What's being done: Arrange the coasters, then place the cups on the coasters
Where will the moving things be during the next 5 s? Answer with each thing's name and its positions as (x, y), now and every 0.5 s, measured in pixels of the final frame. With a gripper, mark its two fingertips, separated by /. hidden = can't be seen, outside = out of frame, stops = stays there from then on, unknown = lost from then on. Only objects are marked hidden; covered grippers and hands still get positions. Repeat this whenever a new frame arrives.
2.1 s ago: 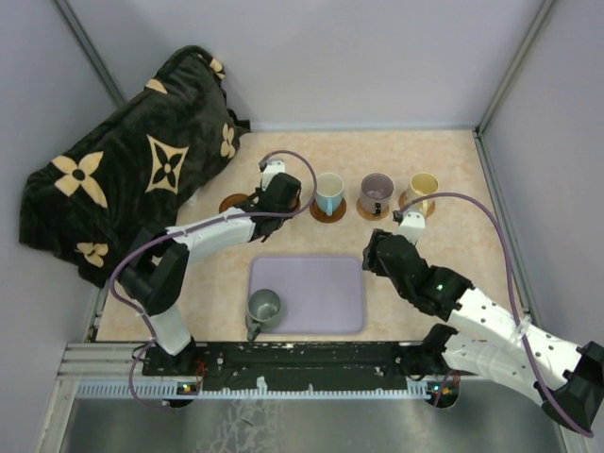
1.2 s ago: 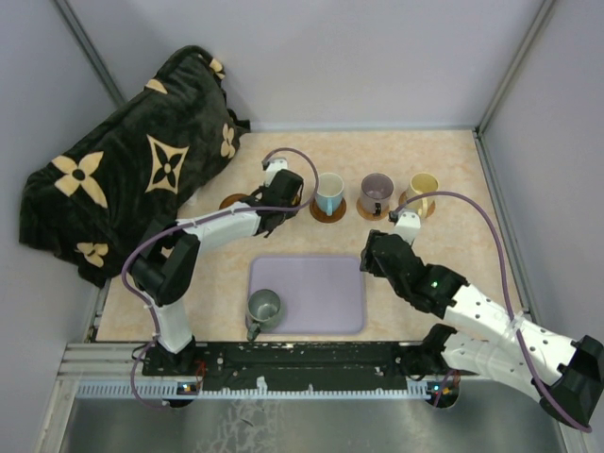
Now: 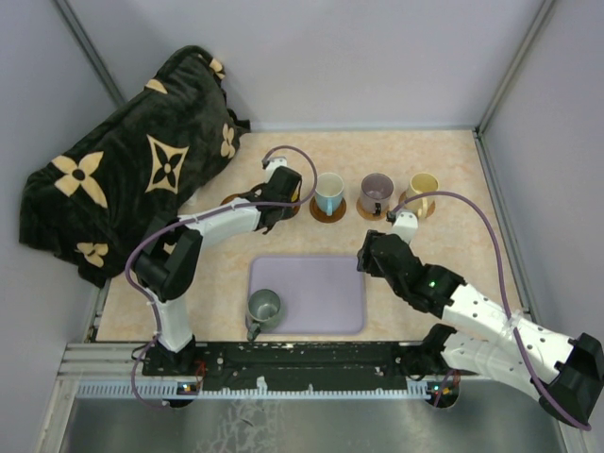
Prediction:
robot's left gripper: (279, 207)/(284, 207) (278, 209)/(282, 208) (273, 208)/(285, 207) (272, 207)/(284, 206) (268, 212)/(280, 211) (265, 212)/(281, 211) (253, 224)/(278, 222) (241, 265)/(268, 267) (244, 300)/(265, 304) (242, 326)/(263, 330) (245, 331)/(268, 337)
robot's right gripper: (360, 252)/(377, 254) (358, 252)/(376, 254) (358, 253)/(376, 255) (358, 253)/(375, 255) (356, 254)/(374, 256) (357, 257)/(374, 259) (357, 257)/(374, 259) (356, 257)/(376, 259) (349, 256)/(369, 258) (345, 256)/(364, 258) (344, 256)/(362, 258)

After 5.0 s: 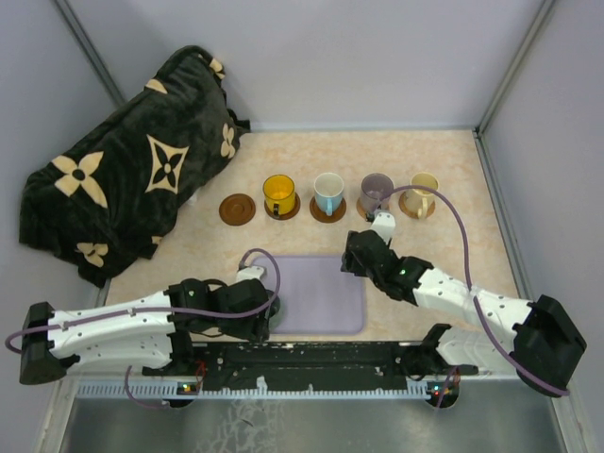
grey-green mug: (263, 310) (263, 310) (262, 303) (264, 298) (262, 279) (256, 254) (246, 223) (236, 193) (236, 195) stops
robot's left gripper: (245, 331)/(268, 336) (242, 327)/(261, 330) (253, 326)/(259, 327) (254, 323)/(260, 324) (259, 299)/(265, 300) (237, 268)/(243, 268) (227, 239)/(233, 239) (230, 211)/(235, 210) (232, 205)/(237, 204) (231, 207)/(236, 207) (230, 216)/(235, 215)
robot's right gripper: (344, 257)/(362, 258) (344, 258)/(362, 260) (343, 259)/(362, 261) (344, 262)/(363, 264) (349, 264)/(368, 266) (356, 269)/(375, 272) (359, 269)/(379, 272) stops

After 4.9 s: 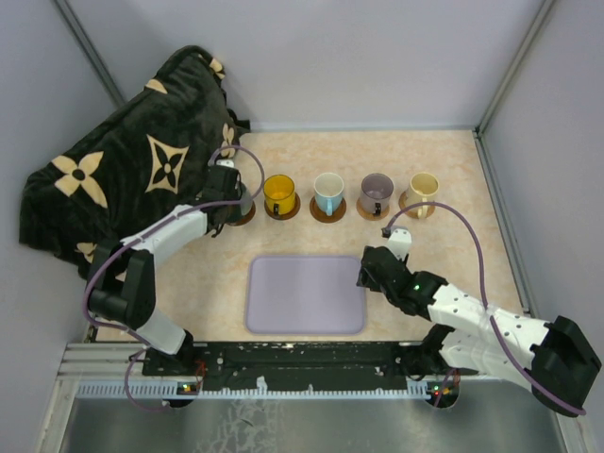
robot's left gripper: (230, 214)/(235, 213) (229, 217)/(235, 217) (230, 216)/(235, 215) (229, 216)/(234, 216) (227, 209)/(239, 207) (228, 208)/(238, 206) (224, 212)/(233, 210) (225, 216)/(232, 215) (223, 218)/(232, 216) (223, 218)/(232, 217) (214, 213)/(229, 210)

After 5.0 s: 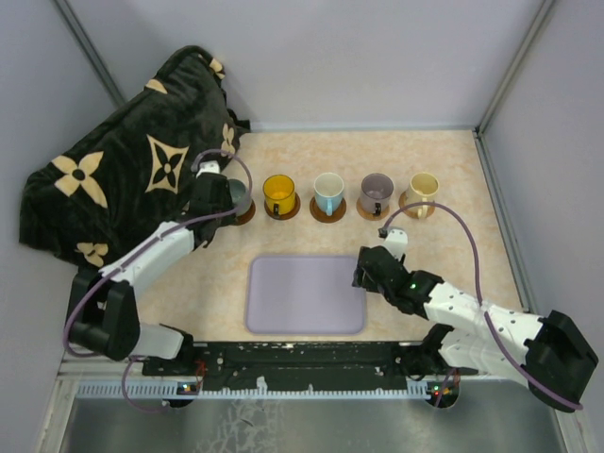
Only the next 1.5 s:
robot's left gripper: (216, 215)/(230, 212) (190, 219)/(223, 210) (167, 232)/(200, 219) (146, 240)/(179, 224)
robot's right gripper: (356, 273)/(377, 276) (398, 241)/(425, 253) (444, 222)/(474, 246) (478, 230)/(510, 259)

